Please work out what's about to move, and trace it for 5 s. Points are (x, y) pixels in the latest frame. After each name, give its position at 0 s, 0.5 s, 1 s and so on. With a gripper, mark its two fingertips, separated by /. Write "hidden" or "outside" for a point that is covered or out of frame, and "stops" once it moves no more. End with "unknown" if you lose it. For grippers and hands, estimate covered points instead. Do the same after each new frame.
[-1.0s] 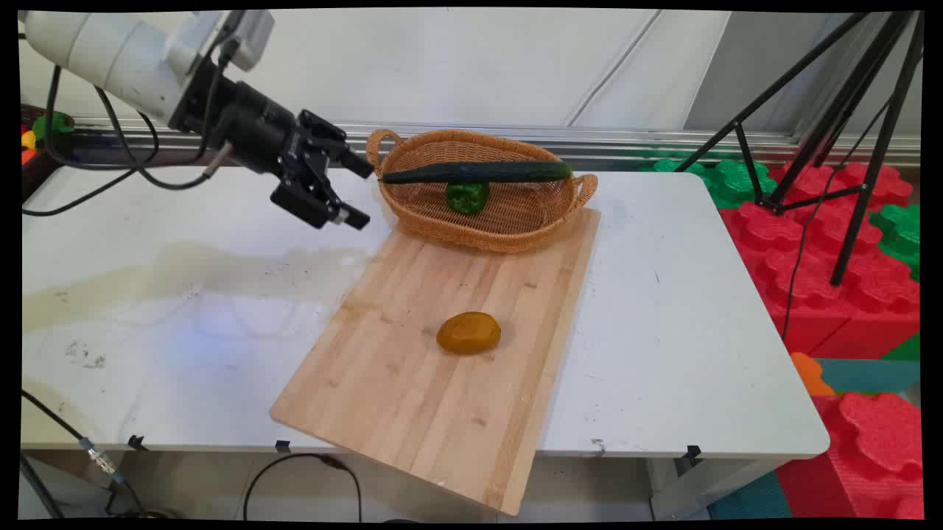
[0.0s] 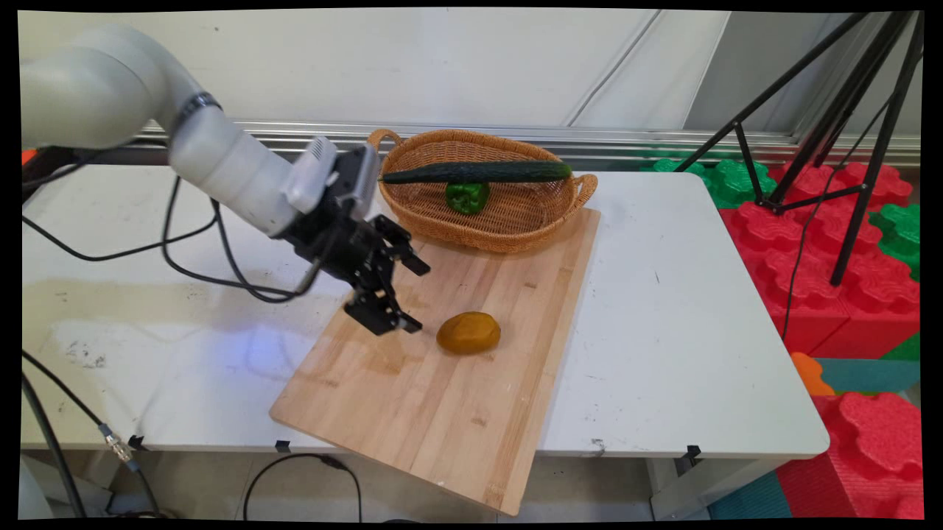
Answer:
yellow-brown potato: (469, 333) (469, 333) (469, 333) (471, 333) (474, 327) (471, 303) (460, 268) (444, 223) (438, 177) (452, 165) (469, 174)
black two-finger gripper: (420, 327)/(427, 271) (438, 343)/(444, 287) (457, 359)/(460, 304) (472, 359)/(470, 313) (478, 350)/(473, 310) (475, 328)/(470, 287) (465, 295)/(458, 254) (450, 249)/(441, 210) (447, 201)/(436, 166) (462, 190)/(450, 157) (477, 196)/(464, 165)

